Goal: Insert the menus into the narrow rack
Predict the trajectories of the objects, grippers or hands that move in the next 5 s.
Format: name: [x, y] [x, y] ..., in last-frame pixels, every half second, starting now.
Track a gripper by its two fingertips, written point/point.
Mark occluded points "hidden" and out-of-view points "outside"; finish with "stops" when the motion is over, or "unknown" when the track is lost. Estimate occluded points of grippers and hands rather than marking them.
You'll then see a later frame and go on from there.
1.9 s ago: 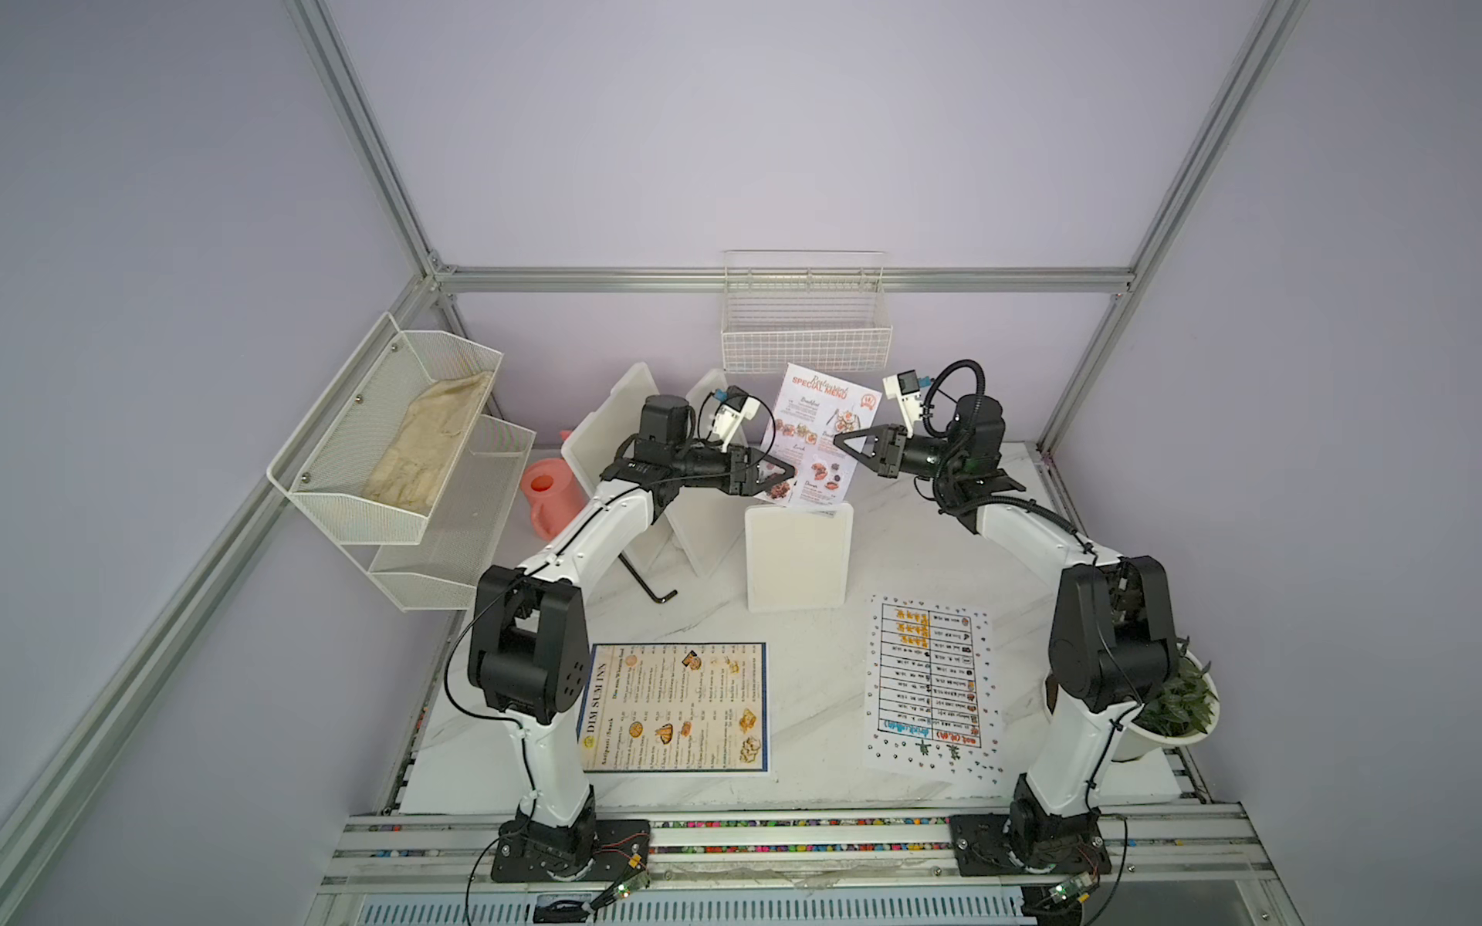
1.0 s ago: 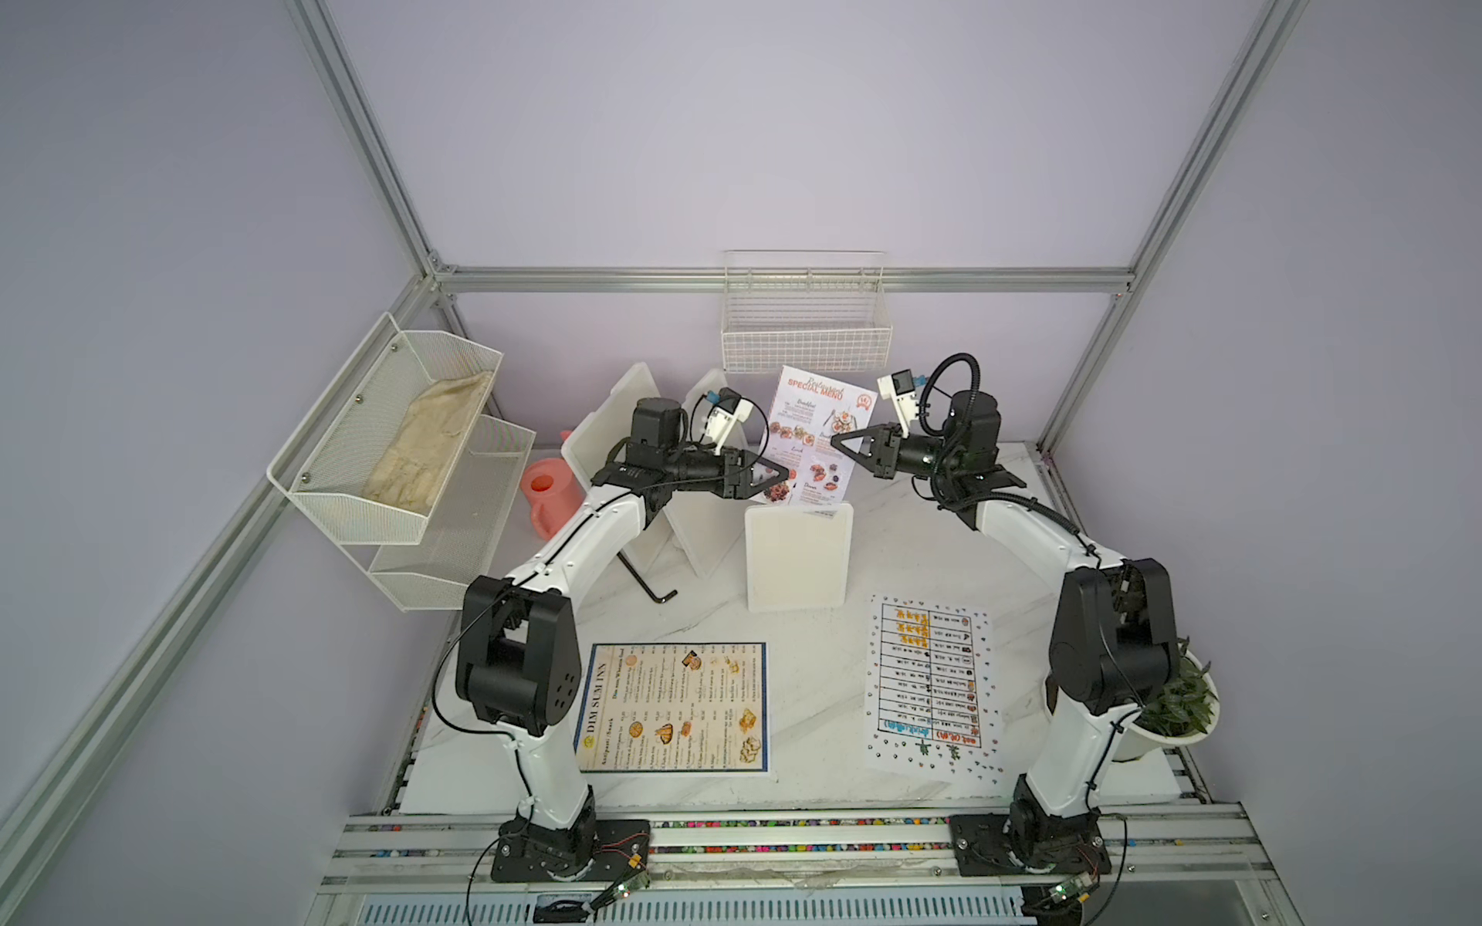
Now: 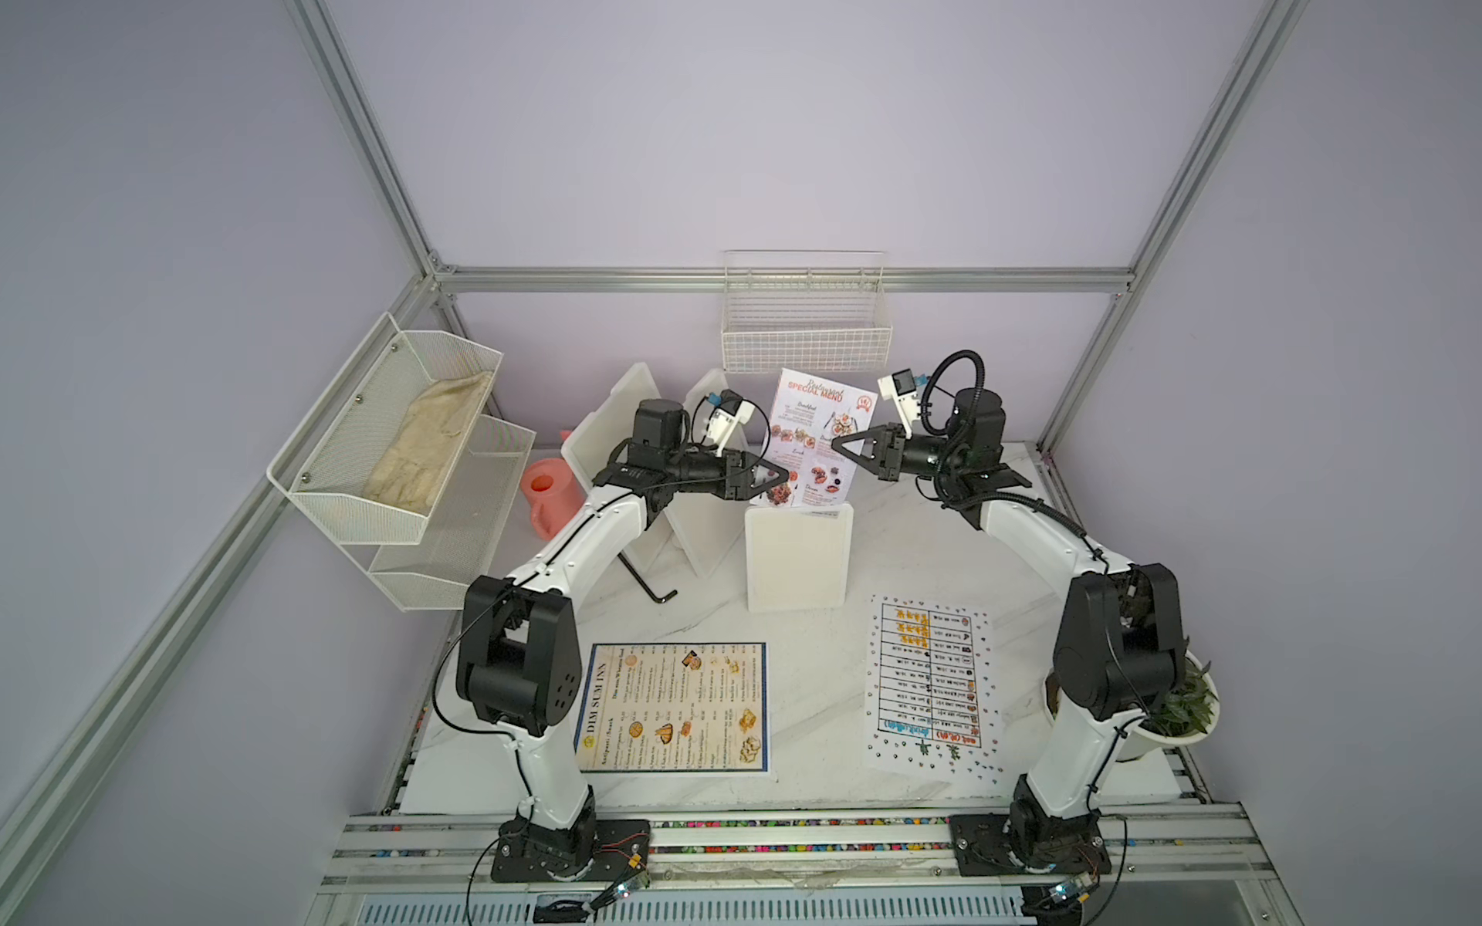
pink special menu sheet: [813, 444] [815, 449] [812, 450] [806, 456] [804, 461] [804, 464] [804, 465] [804, 479] [804, 489] [804, 493] [804, 501]

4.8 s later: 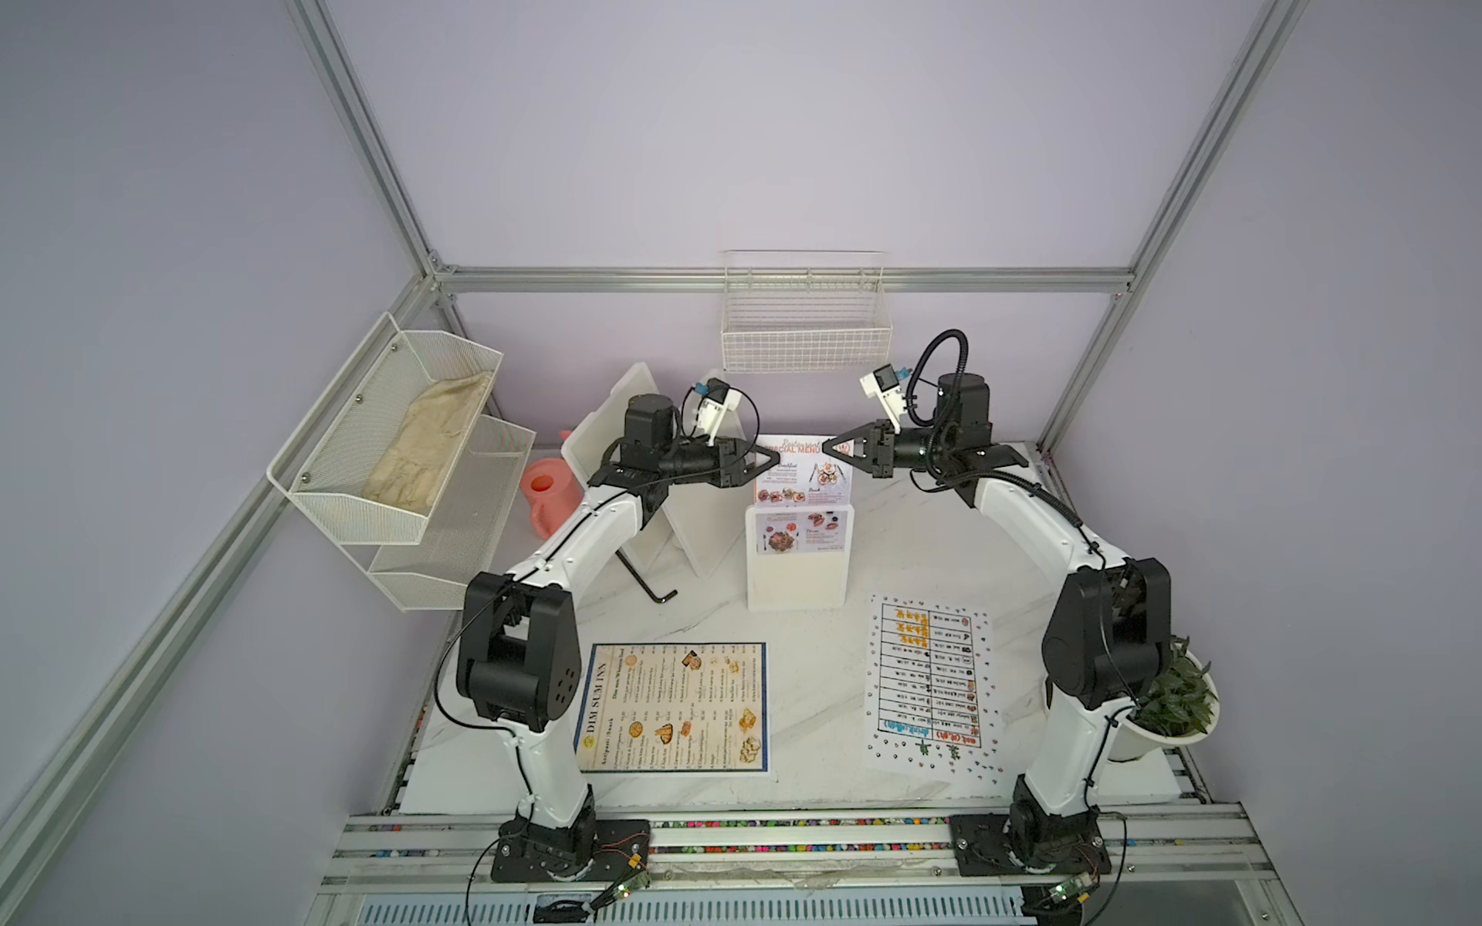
pink special menu sheet: [804, 495] [804, 508] [804, 514] [804, 518] [804, 522] [802, 534] [800, 553] stops
robot's left gripper: [770, 456]/[779, 458] [769, 470]/[778, 471] [769, 478]/[775, 478] [773, 468]/[779, 470] [774, 480]/[780, 481] [771, 479]/[782, 482] [761, 483]/[780, 487] [720, 494]/[761, 500] [710, 551]/[763, 554] [718, 570]/[770, 570] [717, 583]/[757, 580]
robot's right gripper: [824, 447]/[825, 446] [822, 469]/[822, 469] [821, 467]/[825, 464] [821, 440]/[834, 438] [791, 442]/[807, 439] [788, 466]/[804, 462] [785, 489]/[801, 486] [779, 489]/[813, 481] [856, 483]/[890, 479] [839, 517]/[859, 504] [827, 540]/[838, 530]

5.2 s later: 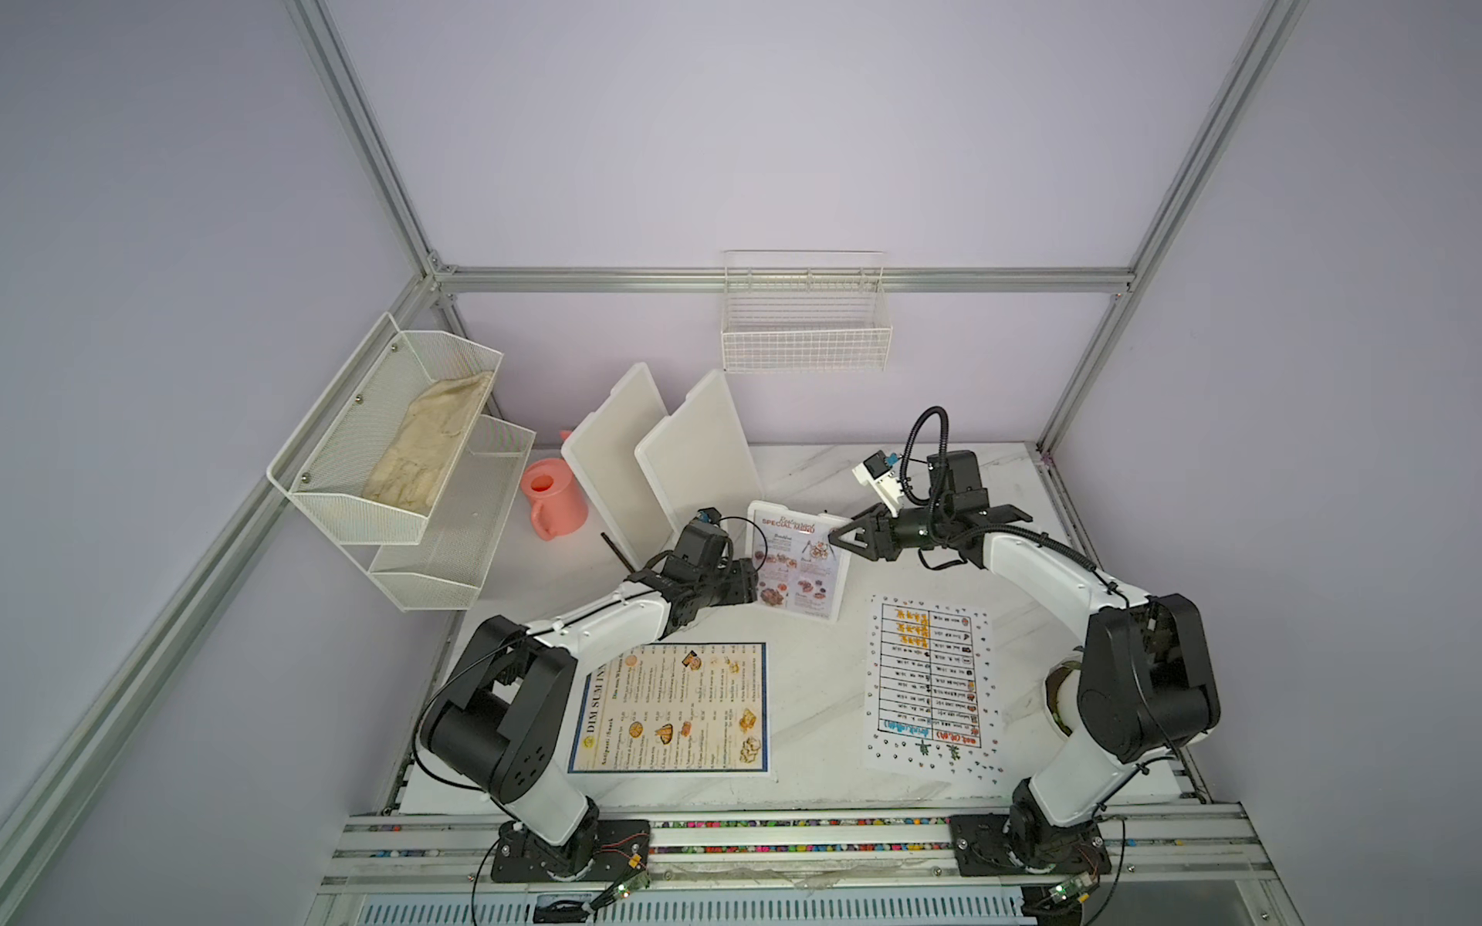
pink special menu sheet: [799, 563] [799, 560] [808, 546] [868, 498] [944, 489] [1006, 482] [1012, 484] stops
small white menu holder: [799, 560] [799, 558] [808, 544] [871, 495] [947, 486] [1009, 480] stops
robot's left gripper: [720, 581]/[757, 578] [718, 583]/[757, 580] [712, 569]/[758, 566] [708, 561]/[764, 562] [712, 554]/[769, 559] [715, 540]/[772, 548] [706, 540]/[763, 548] [615, 513]/[676, 508] [610, 468]/[658, 465] [636, 459]/[665, 458] [650, 458]/[667, 458]
robot's right gripper: [830, 539]/[837, 531] [833, 533]/[835, 530] [837, 523]/[842, 519] [899, 479]/[905, 477] [982, 461]/[989, 461] [1046, 468]/[1052, 469] [1037, 466]/[1068, 471] [951, 425]/[992, 420] [822, 481]/[851, 467] [814, 491]/[838, 476] [814, 493]/[837, 478]

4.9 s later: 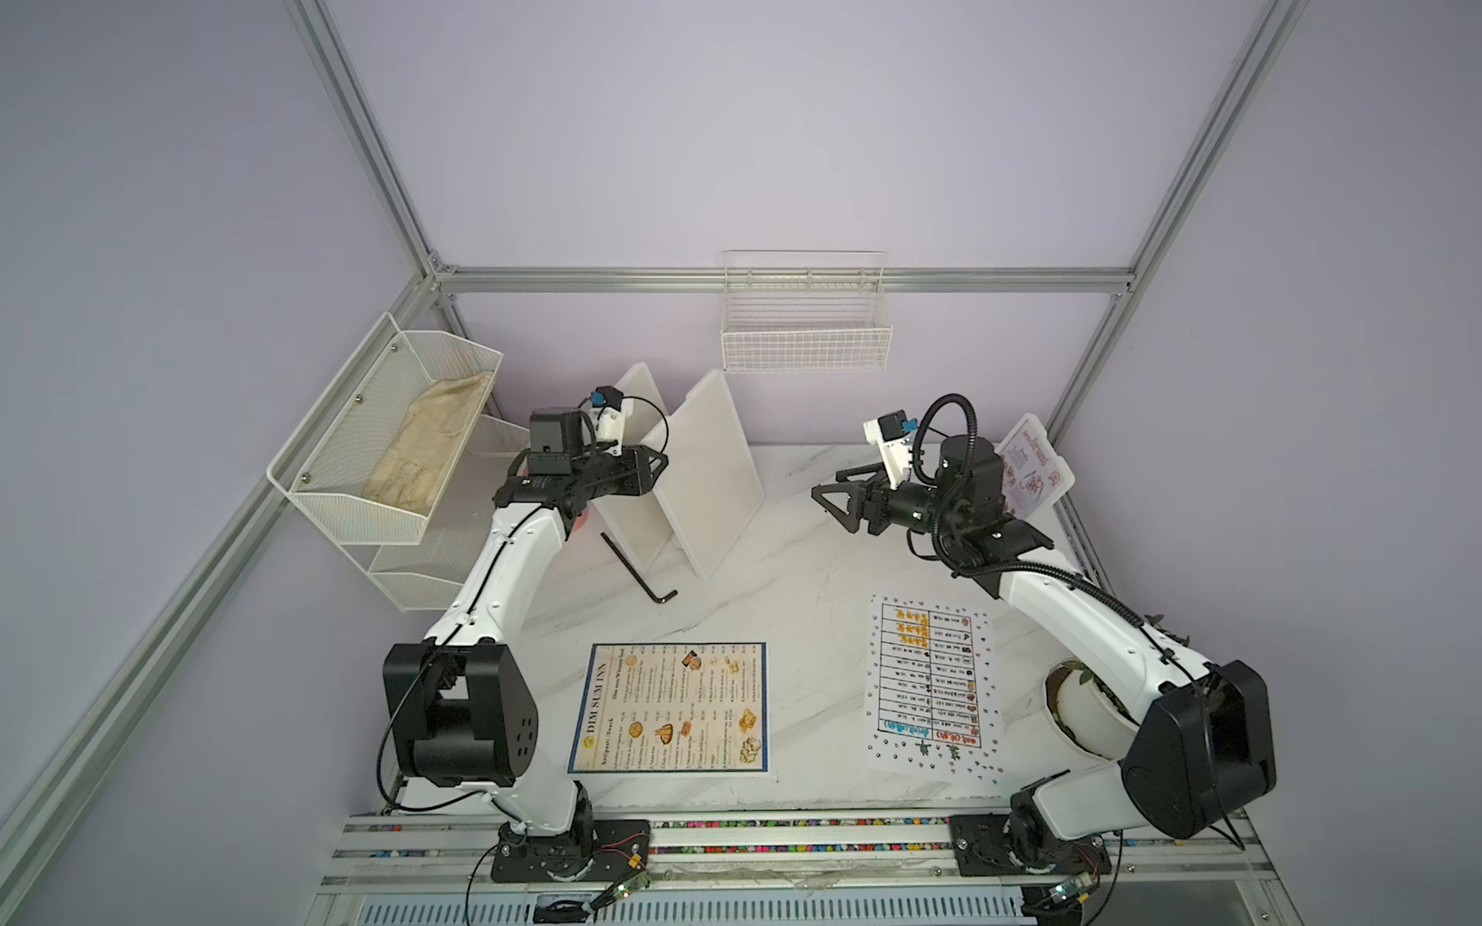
large white menu holder: [704, 472] [711, 472] [746, 487] [793, 513] stops
robot's left gripper: [649, 460]/[668, 460] [658, 454]/[668, 455] [694, 464]/[701, 466] [756, 491]/[765, 495] [727, 495]/[764, 505] [711, 507]/[748, 509] [711, 513]/[737, 511] [722, 531]/[738, 528] [729, 542]/[743, 539] [730, 545]/[745, 543] [718, 538]/[740, 533]
robot's right gripper: [814, 491]/[837, 477] [814, 499]/[837, 485] [832, 497]/[860, 487] [886, 476]/[915, 473] [862, 491]/[891, 484] [842, 480]/[863, 473] [846, 501]/[858, 498] [848, 502]/[857, 500] [855, 505]/[866, 503] [853, 504]/[863, 503] [846, 517]/[855, 516]

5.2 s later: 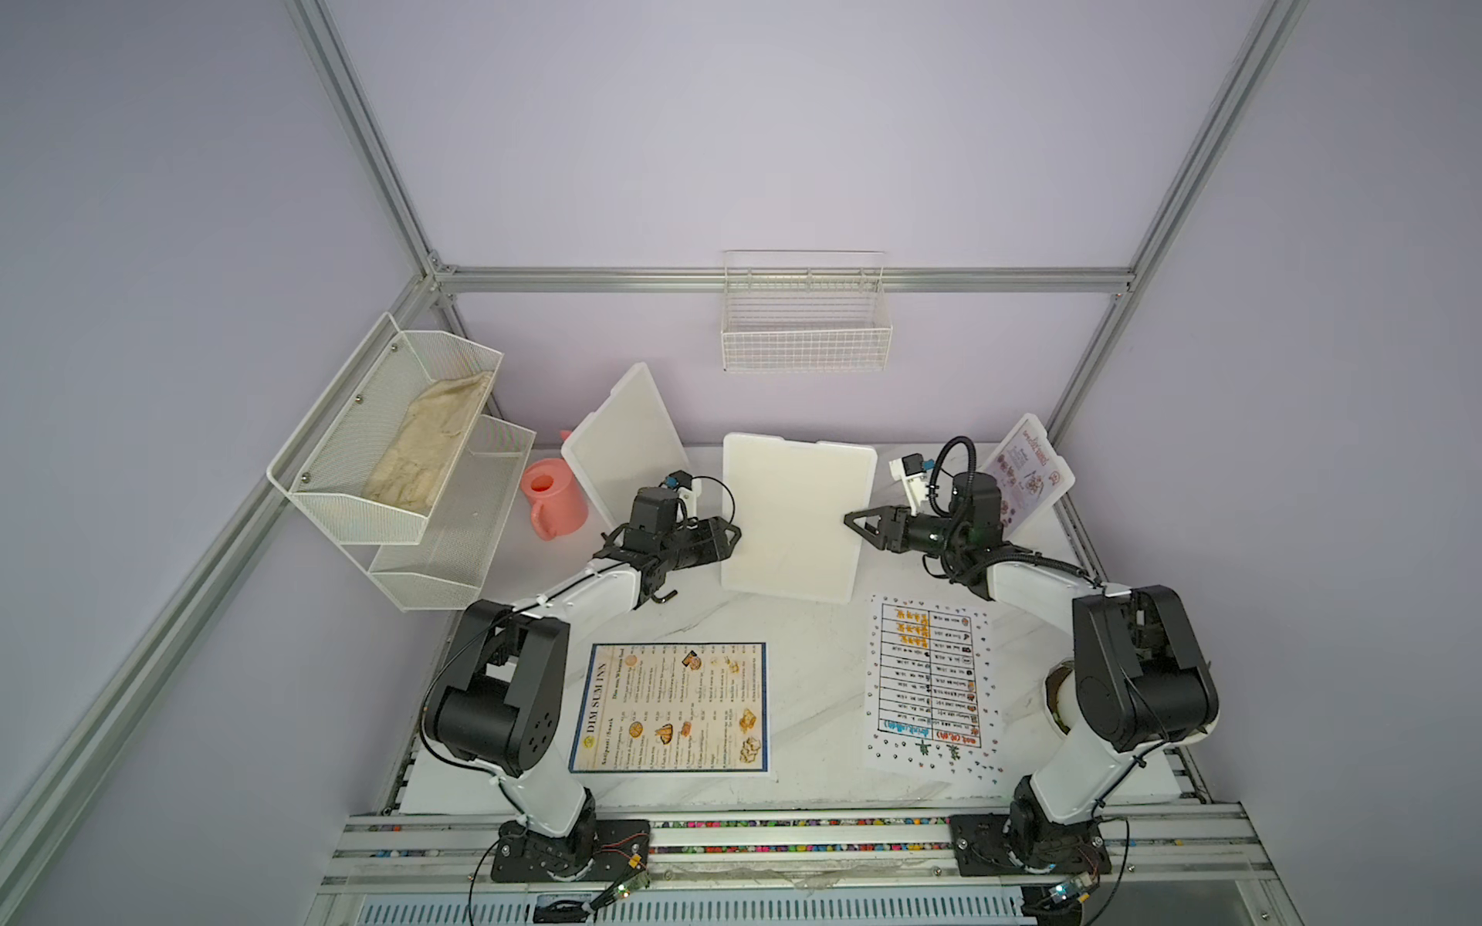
robot's left gripper: [718, 539]/[740, 533] [679, 531]/[729, 521] [728, 589]/[786, 590] [787, 631]/[845, 640] [801, 626]/[858, 635] [803, 624]/[860, 633] [796, 631]/[853, 640] [784, 636]/[840, 640] [777, 649]/[833, 652] [816, 647]/[871, 658] [822, 656]/[877, 667]
robot's right gripper: [845, 519]/[855, 518] [859, 513]/[892, 513] [891, 577]/[941, 596] [951, 612]/[1002, 645] [965, 634]/[1014, 671] [964, 642]/[1013, 680] [964, 644]/[1011, 682] [942, 656]/[989, 692] [912, 652]/[957, 687] [948, 652]/[998, 688] [952, 662]/[1003, 700]

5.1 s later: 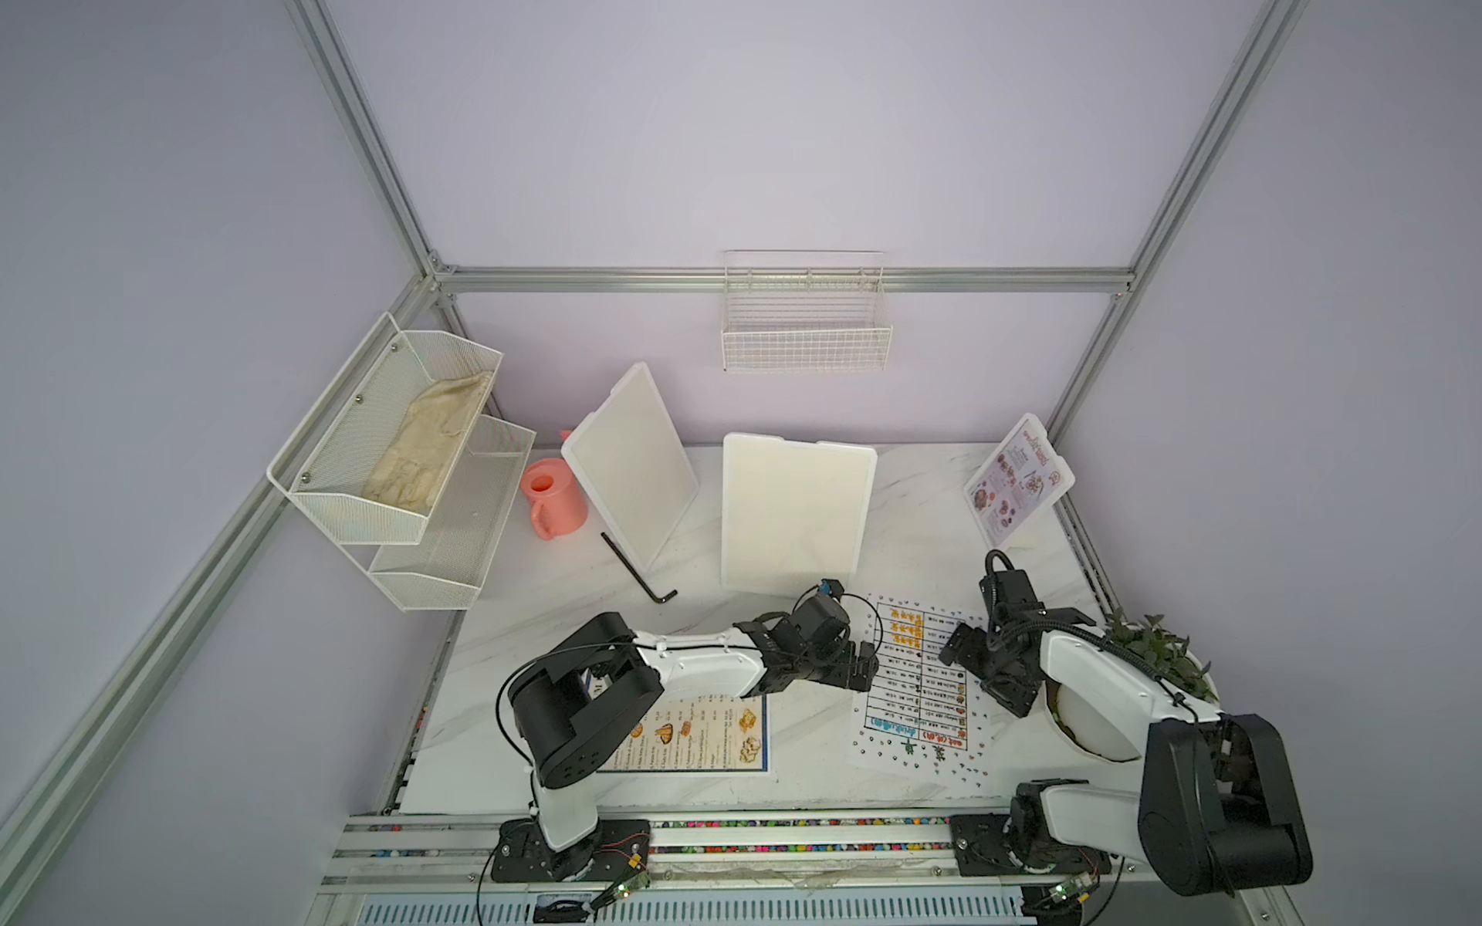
dotted-border menu sheet: [922, 688] [922, 688] [901, 682] [887, 679] [890, 680] [898, 675] [906, 665] [908, 656] stops
robot's left gripper: [822, 656]/[877, 667] [821, 655]/[876, 666] [803, 649]/[858, 653] [798, 648]/[853, 652] [815, 649]/[866, 654] [837, 642]/[886, 647] [853, 633]/[902, 638] [854, 633]/[900, 638] [861, 637]/[900, 642] [874, 639]/[910, 644] [871, 635]/[915, 641]
robot's right gripper: [952, 662]/[1003, 700] [950, 664]/[1001, 703] [911, 661]/[959, 696] [906, 652]/[949, 689] [926, 652]/[967, 692] [928, 658]/[968, 700] [927, 660]/[964, 701] [915, 660]/[946, 697] [908, 657]/[934, 690] [905, 655]/[927, 685] [909, 654]/[925, 675]

